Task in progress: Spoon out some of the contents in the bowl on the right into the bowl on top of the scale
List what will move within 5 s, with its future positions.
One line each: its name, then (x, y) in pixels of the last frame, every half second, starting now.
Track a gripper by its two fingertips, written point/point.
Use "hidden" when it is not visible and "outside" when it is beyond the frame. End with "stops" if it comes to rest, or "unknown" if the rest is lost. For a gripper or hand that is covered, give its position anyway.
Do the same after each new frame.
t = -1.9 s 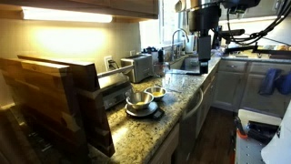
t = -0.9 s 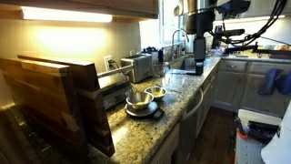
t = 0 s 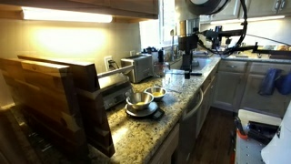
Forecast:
gripper: (189, 72)/(187, 78) (188, 70)/(186, 77) (183, 69)/(181, 75) (176, 73)/(172, 79) (174, 75)/(170, 81) (174, 75)/(170, 81) (172, 74)/(168, 80) (171, 75)/(167, 80) (168, 79)/(163, 85) (165, 83)/(160, 89) (164, 88)/(162, 91)

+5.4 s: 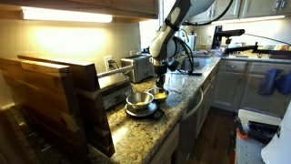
gripper: (162, 90)/(161, 91) (160, 90)/(160, 91) (156, 91)/(157, 92) (151, 92)/(153, 92) (147, 96)/(151, 98) (140, 89)/(149, 94) (148, 80)/(156, 86) (154, 76)/(159, 81) (165, 71)/(165, 76) (170, 74)/(166, 80) (170, 79)/(165, 84)

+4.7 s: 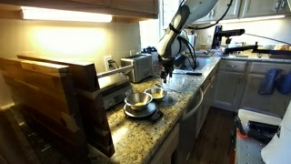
metal spoon: (166, 88) (166, 88) (166, 88) (166, 88) (166, 88) (165, 86) (165, 82) (165, 79) (167, 80) (167, 80) (169, 78)
gripper: (170, 77)/(165, 82) (169, 81)/(164, 86) (168, 85)/(163, 89) (166, 87)/(164, 89) (165, 88)/(164, 89) (166, 88)/(165, 88) (164, 83)/(164, 83) (164, 79)/(164, 80) (166, 80)/(167, 81) stops

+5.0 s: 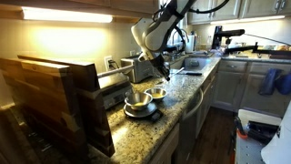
metal spoon: (169, 78) (165, 78) (163, 80) (163, 82) (162, 83) (162, 86) (162, 88) stops
gripper: (168, 79)/(168, 80) (164, 79)/(165, 79) (161, 79)/(162, 80) (161, 81)/(162, 82) (158, 82)/(159, 83) (157, 84)/(158, 85) (157, 85)/(157, 86) (157, 87)/(158, 87) (159, 89)/(159, 89) (160, 91)/(161, 91) (160, 91)/(160, 92)

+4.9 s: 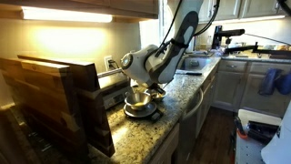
metal spoon: (163, 90) (163, 88) (162, 86) (160, 83) (156, 81) (152, 81) (149, 85) (148, 85) (147, 86) stops
gripper: (160, 91)/(160, 92) (160, 91)/(161, 92) (161, 89)/(161, 90) (158, 83)/(159, 84) (155, 80)/(155, 81) (150, 82)/(151, 83) (146, 85)/(147, 85) (143, 85)/(144, 85) (141, 85)/(142, 85) (139, 81)/(140, 82) (140, 79)/(141, 80)

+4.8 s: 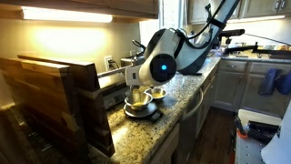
metal spoon: (145, 84) (145, 85) (146, 85) (147, 83) (150, 80) (152, 77) (156, 72) (160, 70) (163, 70) (163, 74) (165, 77)
gripper: (140, 80)/(141, 81) (141, 76)/(142, 77) (142, 76)/(143, 77) (144, 81)/(145, 82) (144, 80)/(145, 81) (150, 78)/(150, 78) (154, 72)/(154, 73) (161, 69)/(161, 69) (161, 69)/(161, 70) (161, 73)/(161, 74) (164, 77)/(164, 78)

